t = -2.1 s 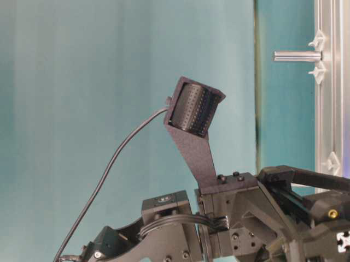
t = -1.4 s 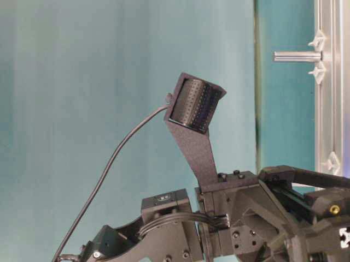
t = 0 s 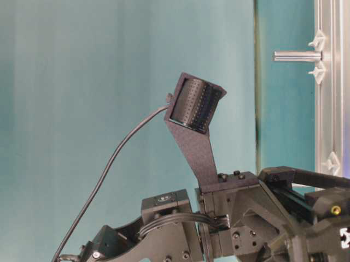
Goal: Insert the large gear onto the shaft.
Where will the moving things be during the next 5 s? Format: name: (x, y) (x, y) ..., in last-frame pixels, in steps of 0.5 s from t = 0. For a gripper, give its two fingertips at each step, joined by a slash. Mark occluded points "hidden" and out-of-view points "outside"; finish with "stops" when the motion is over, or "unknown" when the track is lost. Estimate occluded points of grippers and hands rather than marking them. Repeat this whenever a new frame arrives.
large blue gear: hidden hidden hidden hidden hidden hidden hidden (338, 181) (311, 136) (283, 90) (268, 60)
black robot gripper: outside outside outside outside outside outside outside outside (309, 142)/(287, 127) (282, 94)/(265, 85) (266, 63)/(253, 59)

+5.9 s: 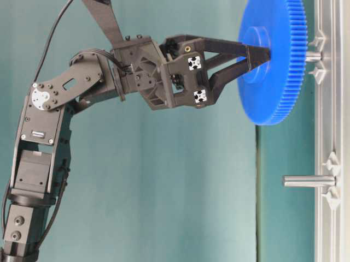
large blue gear: (272, 54) (273, 55) (273, 55) (277, 56) (277, 56) (291, 56) (312, 56) stops
black robot gripper: (269, 54)/(261, 52) (270, 53)/(263, 52) (271, 52)/(265, 52) (275, 52)/(270, 52) (275, 52)/(270, 52) (274, 50)/(272, 50) (275, 46)/(276, 46) (264, 51)/(264, 52) (232, 69)/(229, 69) (189, 88)/(187, 88) (170, 146)/(167, 145)

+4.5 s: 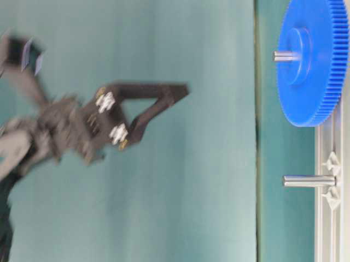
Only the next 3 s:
black robot gripper: (188, 89)/(185, 89) (170, 147)/(166, 146) (166, 195)/(161, 187) (177, 238)/(169, 222) (163, 253)/(157, 234) stops

